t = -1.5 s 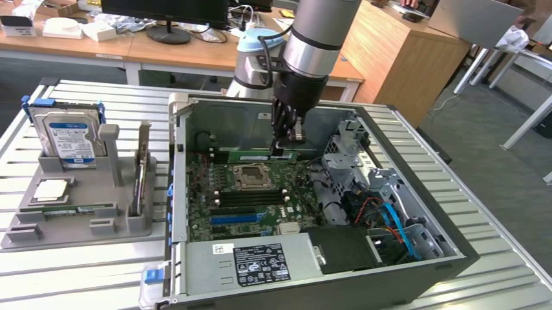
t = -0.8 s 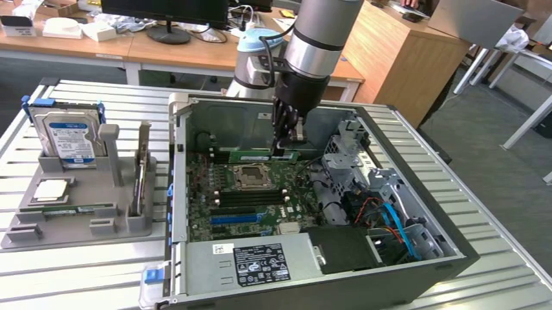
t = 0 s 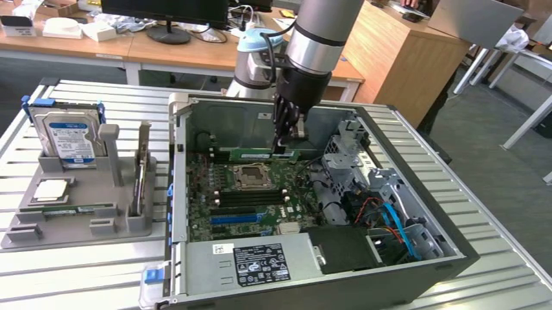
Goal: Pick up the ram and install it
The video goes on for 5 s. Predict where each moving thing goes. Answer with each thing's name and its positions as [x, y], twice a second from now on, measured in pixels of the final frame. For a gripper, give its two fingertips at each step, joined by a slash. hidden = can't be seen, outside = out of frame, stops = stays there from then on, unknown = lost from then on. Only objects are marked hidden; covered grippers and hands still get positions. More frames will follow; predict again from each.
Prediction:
green RAM stick: [265, 155] [265, 155] [265, 155] [265, 155] [266, 157] [265, 158] [265, 160] [264, 162] [264, 165] stops
black robot gripper: [279, 154]/[279, 151] [279, 154]/[279, 151] [279, 154]/[279, 151] [280, 155]/[280, 151] [280, 156]/[280, 153] [280, 158]/[280, 154] [279, 159]/[279, 155] [279, 161]/[279, 158] [278, 164]/[278, 160] stops

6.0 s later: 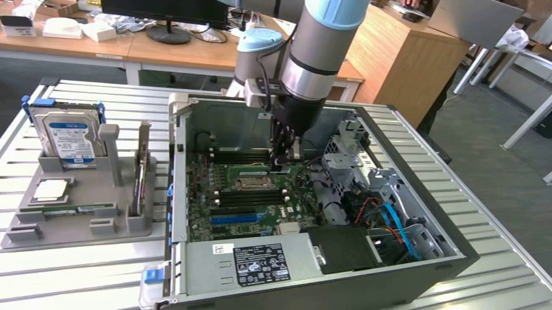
green RAM stick: [261, 173] [260, 175] [260, 177] [260, 178] [259, 180] [259, 181] stops
black robot gripper: [276, 171]/[276, 168] [275, 173]/[275, 170] [275, 175]/[275, 171] [274, 176]/[274, 173] [273, 178]/[273, 174] [273, 179]/[273, 175] stops

